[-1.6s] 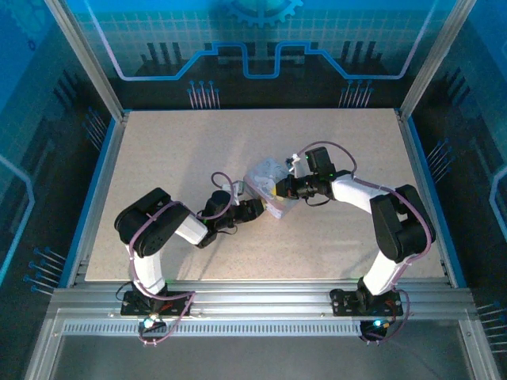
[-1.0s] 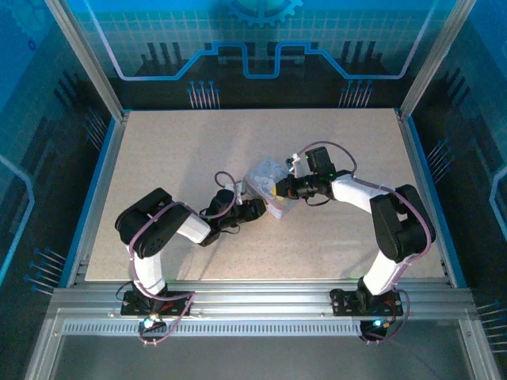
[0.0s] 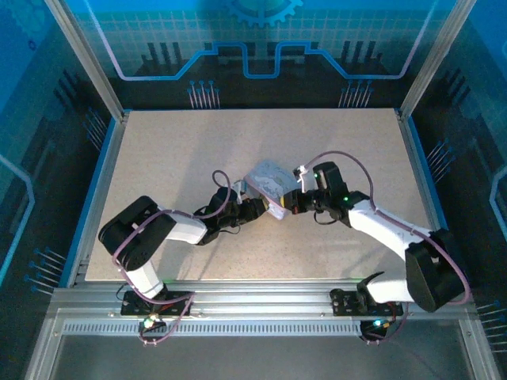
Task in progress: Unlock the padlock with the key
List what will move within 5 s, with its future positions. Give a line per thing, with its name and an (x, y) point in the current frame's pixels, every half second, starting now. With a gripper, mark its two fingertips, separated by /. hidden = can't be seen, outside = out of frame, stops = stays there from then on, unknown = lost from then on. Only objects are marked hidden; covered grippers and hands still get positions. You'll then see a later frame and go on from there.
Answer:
robot's right gripper: (282, 200)/(283, 200) (280, 224)/(281, 224) (276, 230)/(276, 230) (282, 220)/(282, 220) (275, 227)/(275, 227) (273, 226)/(274, 225) (274, 223)/(274, 223) (273, 221)/(274, 221) (273, 220)/(273, 220) (271, 217)/(271, 217) (271, 215)/(271, 215)

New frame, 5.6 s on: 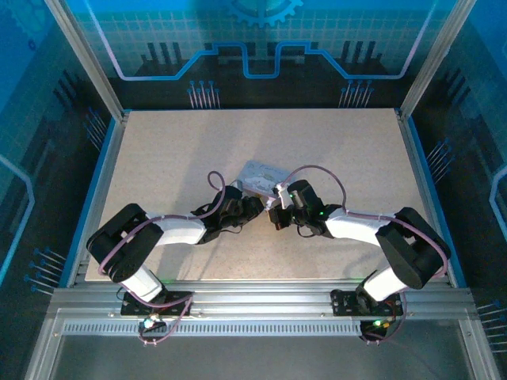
robot's left gripper: (259, 209)/(263, 206) (259, 208)/(263, 206) (259, 208)/(263, 205) (259, 208)/(263, 205) (260, 212)/(264, 209) (255, 219)/(265, 212) (247, 215)/(258, 206) (250, 216)/(258, 208) (253, 217)/(260, 209) (254, 217)/(260, 210) (256, 214)/(260, 209)

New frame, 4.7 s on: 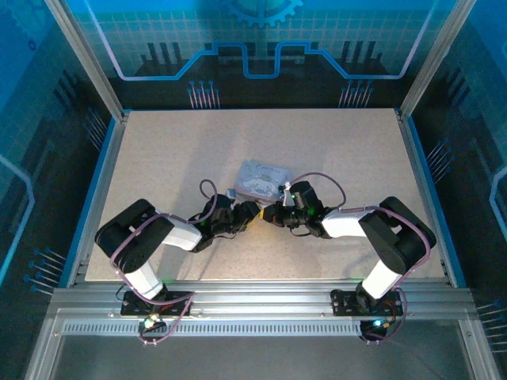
robot's right gripper: (261, 215)/(262, 215) (261, 213)/(261, 214) (262, 212)/(262, 212) (262, 212)/(266, 214) (269, 214)/(277, 216) (273, 208)/(291, 204) (267, 217)/(286, 198) (264, 228)/(278, 201) (261, 230)/(273, 204) (265, 232)/(277, 211) (265, 230)/(274, 214)

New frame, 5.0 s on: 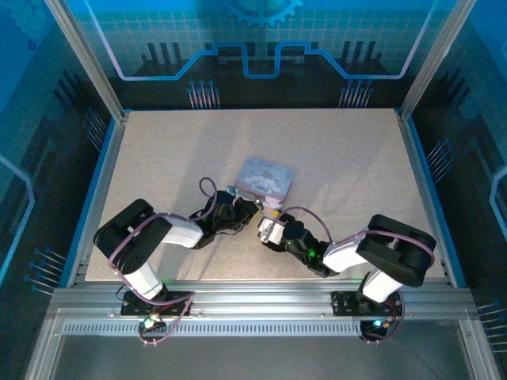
robot's left gripper: (258, 209)/(258, 208) (258, 209)/(258, 208) (257, 210)/(258, 209) (257, 210)/(258, 209) (256, 209)/(257, 207) (257, 208)/(257, 207) (256, 207)/(257, 206) (256, 207)/(257, 206) (254, 210)/(258, 205) (246, 209)/(254, 200) (241, 210)/(250, 200)
robot's right gripper: (265, 230)/(274, 214) (261, 222)/(267, 211) (259, 217)/(264, 210) (261, 214)/(264, 209) (262, 210)/(262, 210) stops

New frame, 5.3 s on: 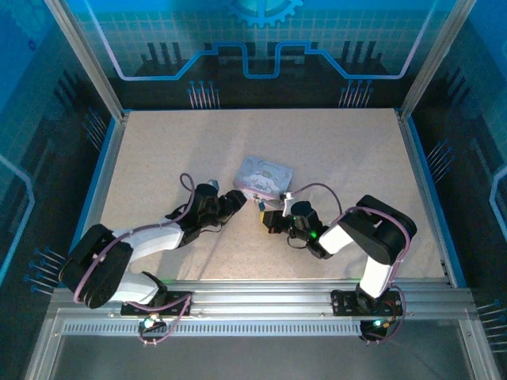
blue and pink tin box: (263, 180) (263, 180) (263, 181) (262, 181) (261, 180) (261, 180) (254, 183) stops
small metal key: hidden (265, 214) (253, 215) stops
robot's left gripper: (234, 209)/(244, 199) (218, 208)/(231, 197) (213, 194)/(227, 182) (224, 175)/(240, 166) (230, 181)/(244, 174) (229, 190)/(243, 183) (227, 199)/(241, 192) stops
robot's right gripper: (262, 214)/(263, 214) (262, 216)/(265, 217) (265, 216)/(272, 218) (268, 211)/(277, 212) (268, 204)/(278, 206) (270, 195)/(280, 197) (269, 191)/(279, 192) (271, 198)/(281, 198) (261, 203)/(271, 202) (256, 203)/(265, 202) (255, 202)/(263, 201)

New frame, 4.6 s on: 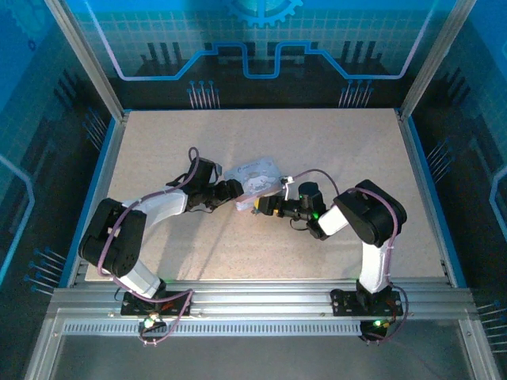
robot's right gripper: (255, 202)/(264, 202) (255, 202)/(263, 201) (255, 202)/(261, 201) (256, 203)/(261, 203) (257, 204)/(261, 204) (260, 205)/(260, 205) (262, 206)/(262, 206) (264, 205)/(264, 205) (265, 205)/(266, 205) (267, 204)/(267, 204) (269, 203)/(269, 203)

